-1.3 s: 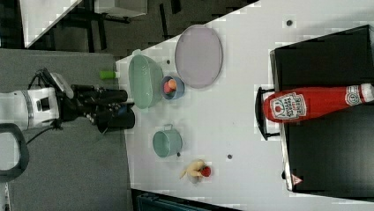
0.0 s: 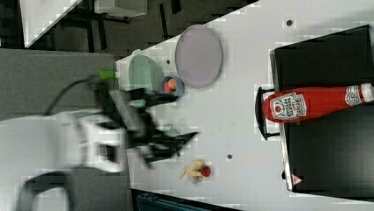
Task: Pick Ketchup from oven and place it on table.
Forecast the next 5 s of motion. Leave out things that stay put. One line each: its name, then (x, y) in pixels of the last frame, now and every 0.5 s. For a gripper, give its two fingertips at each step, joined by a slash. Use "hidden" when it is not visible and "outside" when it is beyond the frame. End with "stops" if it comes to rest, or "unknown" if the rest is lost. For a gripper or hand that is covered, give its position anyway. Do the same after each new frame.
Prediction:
red ketchup bottle: (313, 103) (313, 103) (313, 103) (315, 102) (293, 95) (246, 81) (200, 69) (179, 86) (180, 99) (206, 106) (226, 111)
black robot gripper: (178, 97)/(199, 133) (241, 84)/(256, 122) (272, 81)/(284, 118) (280, 86)/(288, 119) (263, 86)/(273, 116) (221, 81)/(235, 108) (181, 77)/(200, 101) (168, 92)/(182, 107) (173, 103)/(185, 113) (199, 110)/(211, 120) (216, 115)/(228, 126)

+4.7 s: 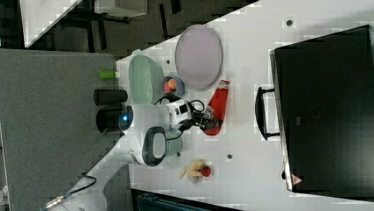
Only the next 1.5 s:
red ketchup bottle: (217, 109) (227, 111) (230, 112) (232, 113)
black robot gripper: (211, 112)/(222, 124) (199, 113)/(210, 127) (162, 108)/(170, 128) (124, 103)/(130, 129)

